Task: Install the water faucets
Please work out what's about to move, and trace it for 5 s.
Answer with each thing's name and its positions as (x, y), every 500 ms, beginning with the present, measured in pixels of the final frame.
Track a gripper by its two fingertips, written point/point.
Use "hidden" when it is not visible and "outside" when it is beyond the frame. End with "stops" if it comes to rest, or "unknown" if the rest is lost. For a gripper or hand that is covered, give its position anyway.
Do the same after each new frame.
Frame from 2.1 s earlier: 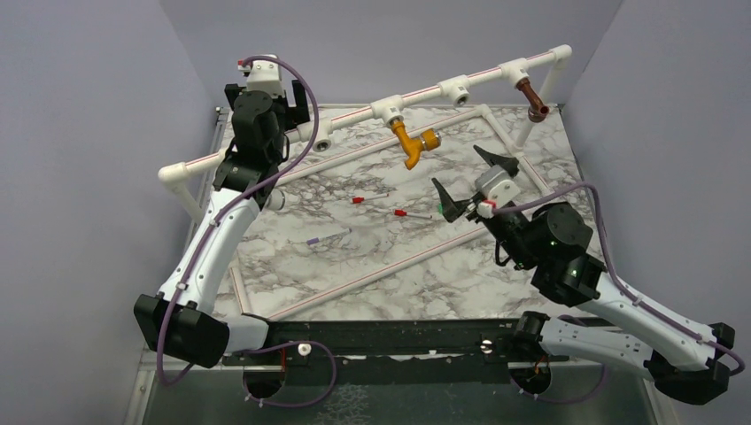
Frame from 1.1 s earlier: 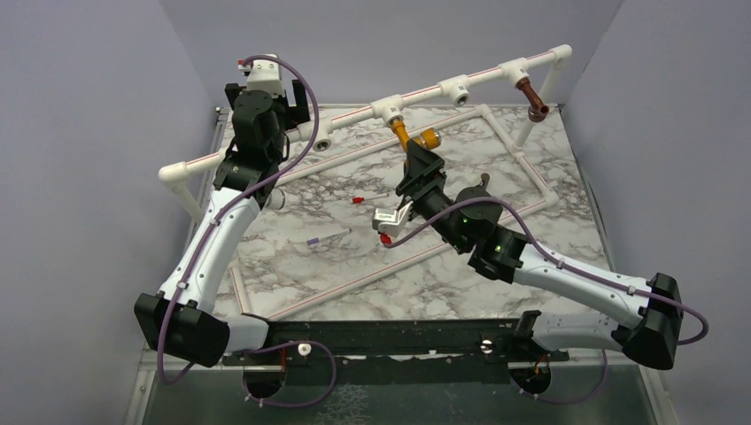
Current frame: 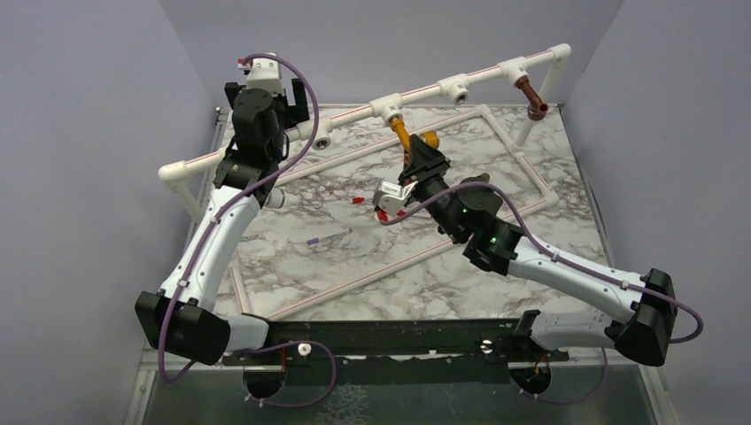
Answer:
robot's right gripper: (406, 143)/(409, 137) (401, 143)/(411, 134) (398, 140)/(415, 130) (390, 150)/(420, 130) (404, 163)/(434, 129) (397, 165)/(410, 138) (406, 144)/(412, 136) (400, 144)/(406, 139) (399, 143)/(407, 138) (397, 143)/(406, 140) (396, 142)/(404, 143)

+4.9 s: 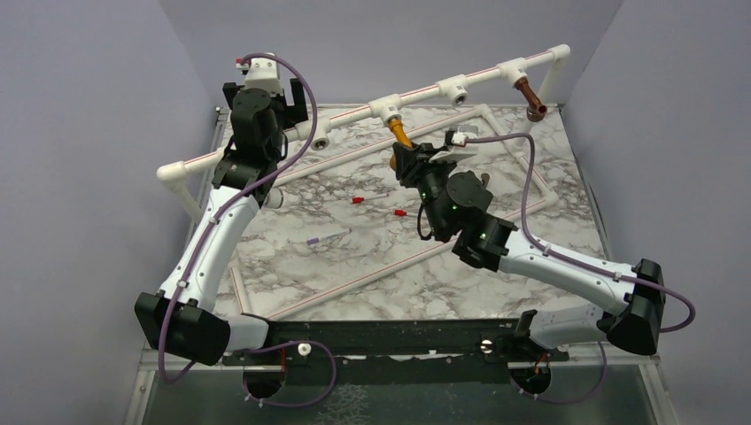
robot's right gripper: (396, 143)/(405, 143) (398, 140)/(401, 144) (398, 139)/(399, 148) (401, 144)/(405, 166) (415, 164)/(439, 165) (420, 176)/(454, 140) (416, 175)/(428, 140) (404, 158)/(403, 135) (402, 147)/(402, 140) stops

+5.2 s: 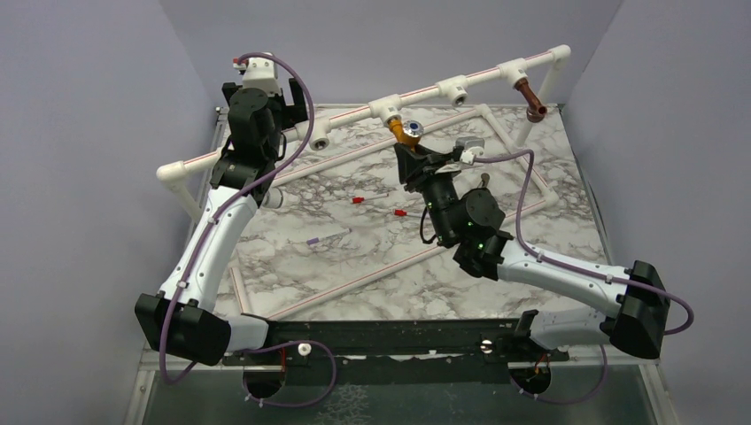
robot's right gripper: (399, 143)/(407, 142) (403, 143)/(406, 148) (407, 143)/(407, 152) (417, 158)/(425, 176) (420, 166)/(450, 157) (421, 179)/(445, 146) (409, 163)/(413, 137) (406, 151)/(405, 138) (406, 140)/(407, 135) (399, 141)/(407, 136) (397, 140)/(405, 140)

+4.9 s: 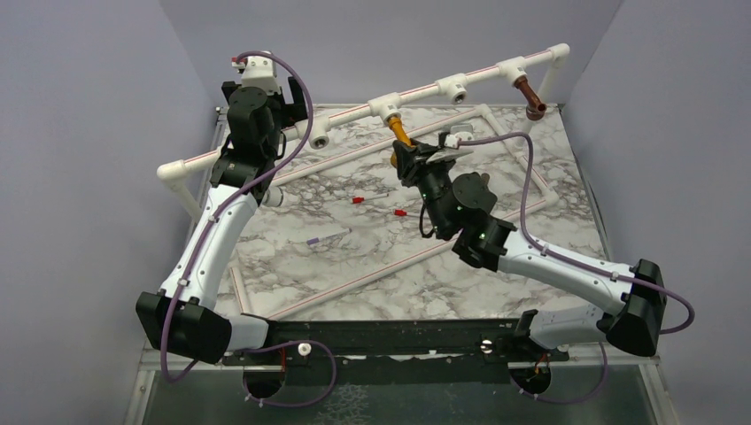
robot's right gripper: (397, 140)/(405, 139) (399, 141)/(403, 145) (400, 140)/(399, 145) (400, 146)/(401, 169) (423, 154)/(438, 165) (425, 173)/(461, 150) (421, 176)/(437, 142) (404, 153)/(410, 127) (398, 146)/(400, 133) (396, 144)/(399, 137) (392, 146)/(403, 137)

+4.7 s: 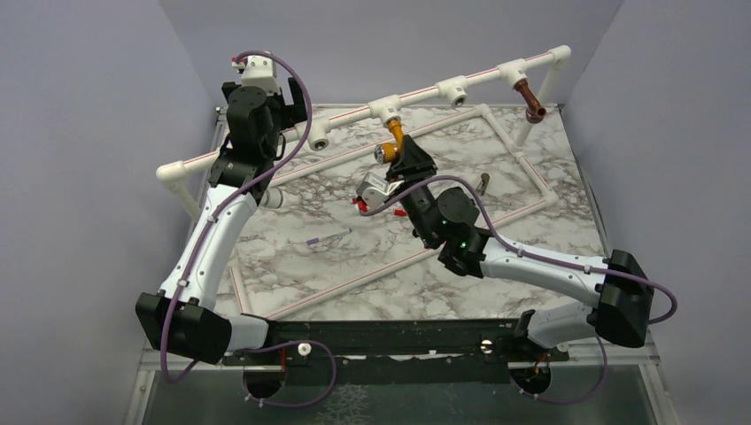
robot's right gripper: (394, 145)/(401, 137) (391, 145)/(403, 138) (391, 143)/(404, 142) (397, 140)/(401, 146) (404, 144)/(405, 152) (415, 150)/(424, 163) (428, 159)/(461, 149) (425, 178)/(452, 143) (414, 163)/(420, 136) (404, 153)/(402, 135) (402, 143)/(403, 139)

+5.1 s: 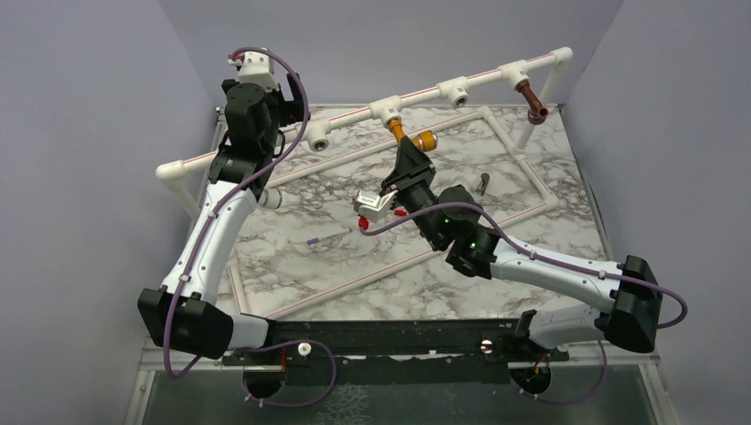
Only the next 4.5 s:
robot's right gripper: (401, 143)/(403, 138) (395, 144)/(404, 138) (395, 143)/(403, 143) (400, 145)/(402, 149) (397, 147)/(402, 159) (409, 155)/(426, 165) (414, 161)/(452, 144) (412, 178)/(429, 142) (404, 161)/(406, 135) (402, 149)/(400, 137)

